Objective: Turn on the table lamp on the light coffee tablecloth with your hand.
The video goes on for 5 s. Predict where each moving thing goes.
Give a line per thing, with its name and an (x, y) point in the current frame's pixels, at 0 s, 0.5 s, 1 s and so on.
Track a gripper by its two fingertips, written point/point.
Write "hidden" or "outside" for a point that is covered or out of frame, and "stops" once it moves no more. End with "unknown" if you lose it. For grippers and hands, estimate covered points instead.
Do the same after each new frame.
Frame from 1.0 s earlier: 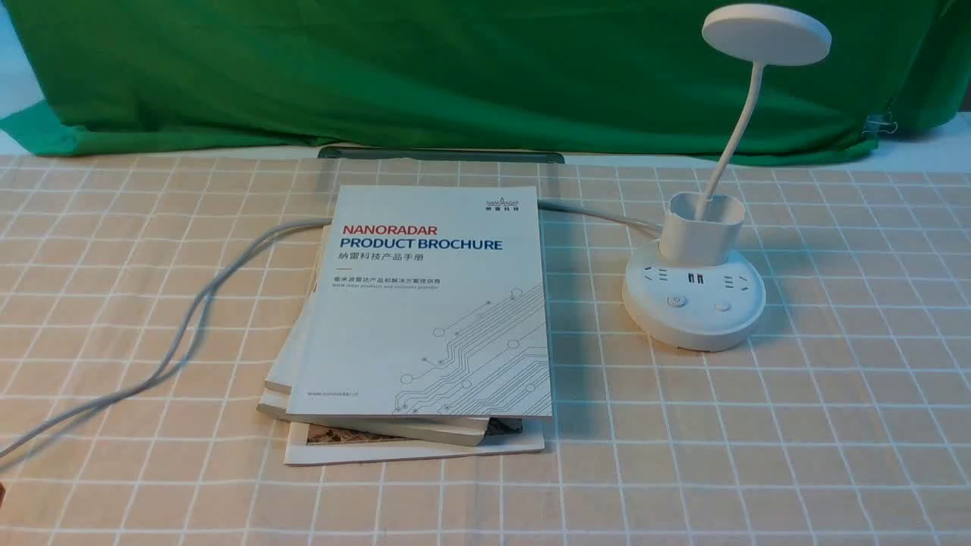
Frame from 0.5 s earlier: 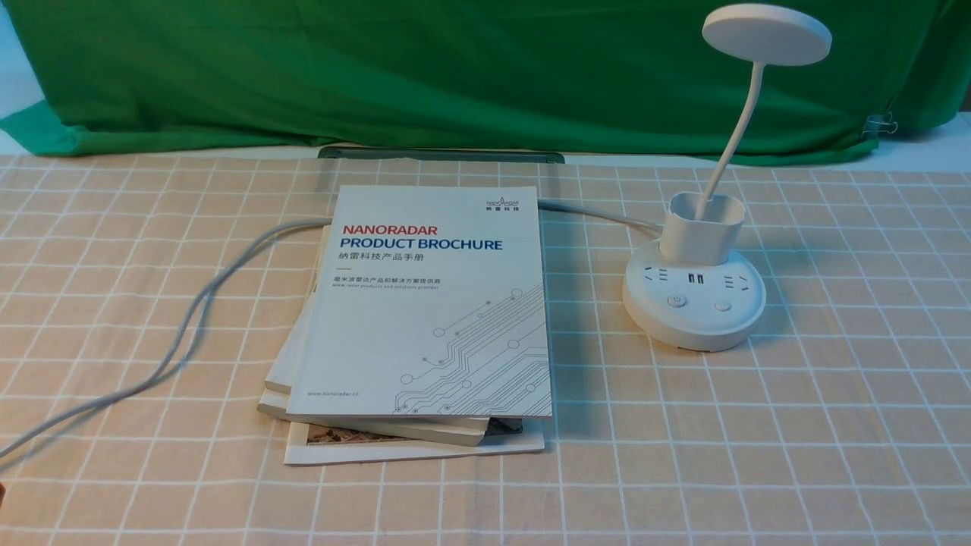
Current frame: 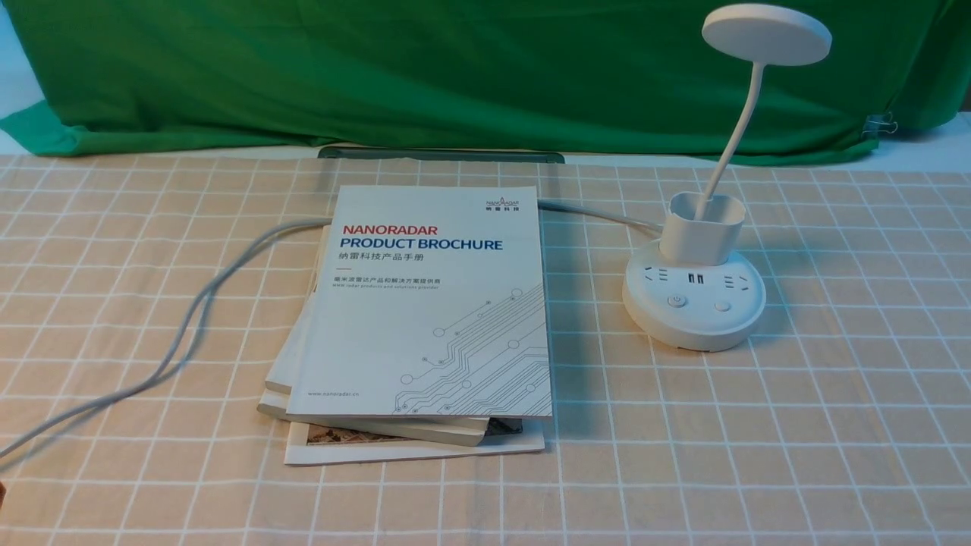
black robot gripper: outside outside outside outside (842, 209)/(836, 188) (791, 263)/(783, 227) (732, 286)/(716, 258) (721, 295)/(701, 269) (722, 303)/(700, 276) (723, 306)/(702, 279) (807, 303)/(798, 279)

